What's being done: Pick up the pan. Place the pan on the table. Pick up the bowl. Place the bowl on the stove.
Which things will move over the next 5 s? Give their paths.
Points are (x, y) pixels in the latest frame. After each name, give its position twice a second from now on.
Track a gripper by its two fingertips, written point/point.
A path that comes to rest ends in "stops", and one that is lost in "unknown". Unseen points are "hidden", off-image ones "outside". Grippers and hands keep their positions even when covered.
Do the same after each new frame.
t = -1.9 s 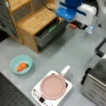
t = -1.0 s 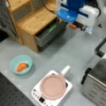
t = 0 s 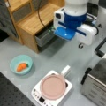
robot gripper: (63, 39)/(80, 47) (62, 45)/(79, 54) (61, 50)/(77, 59) (61, 53)/(76, 63) (61, 56)/(76, 67) (61, 59)/(75, 70) (60, 61)/(74, 72) (59, 65)/(73, 76) (59, 66)/(72, 77) (58, 66)/(72, 76) (60, 67)/(70, 76)

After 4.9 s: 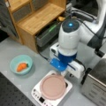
pink pan with white handle: (54, 85) (54, 85) (53, 84) (53, 81) (54, 75) (57, 68) (61, 64) (65, 59) (67, 55) (67, 56) (67, 57)
robot gripper: (59, 66)/(71, 76) (63, 70)/(67, 73) (63, 69)/(67, 72) (63, 66)/(67, 69) (63, 59)/(67, 61) (65, 52)/(69, 55) (68, 48)/(72, 50) (72, 43)/(76, 46) (74, 41)/(78, 43) (74, 42)/(78, 44) (74, 43)/(78, 45)

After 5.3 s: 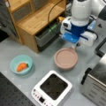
pink pan with white handle: (67, 57) (67, 58) (66, 60) (66, 63) (66, 65) stops
robot gripper: (74, 43)/(78, 45) (73, 44)/(77, 47) (73, 46)/(78, 48) (74, 48)/(78, 50) (74, 50)/(79, 53) (67, 46)/(81, 53) (68, 39)/(82, 46) (64, 33)/(80, 40) (58, 30)/(74, 38) (44, 31)/(59, 38) (28, 32)/(42, 40)

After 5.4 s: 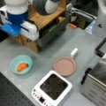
robot gripper: (15, 34)/(28, 41) (10, 39)/(23, 47) (9, 42)/(22, 50) (9, 45)/(21, 53) (9, 49)/(21, 57) (10, 53)/(22, 61) (11, 55)/(22, 62) (11, 56)/(22, 64) (12, 57)/(23, 65) (16, 60)/(18, 61) (16, 60)/(18, 61)

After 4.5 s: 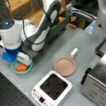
teal bowl: (22, 65) (23, 65) (26, 63) (31, 65) (37, 71) (45, 78) (54, 83) (55, 85) (55, 85) stops
orange toy carrot: (23, 68) (24, 68) (27, 66) (32, 69) (37, 76) (46, 83) (54, 88) (56, 89) (55, 90) (55, 91) (55, 90)
robot gripper: (16, 60)/(18, 61) (16, 60)/(18, 61) (19, 57)/(20, 59) (23, 59)/(24, 60) (29, 63)/(30, 65) (38, 70)/(39, 71) (46, 75)/(47, 76) (48, 76)/(49, 78) (48, 77)/(49, 78) (45, 74)/(52, 81) (43, 71)/(54, 83)

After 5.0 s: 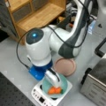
robot gripper: (43, 71)/(54, 83) (43, 67)/(54, 80) (43, 61)/(55, 74) (46, 56)/(58, 69) (53, 49)/(67, 61) (60, 43)/(75, 53) (67, 38)/(82, 46) (70, 38)/(84, 46) (69, 45)/(82, 52) (67, 48)/(80, 56) (65, 51)/(78, 58)

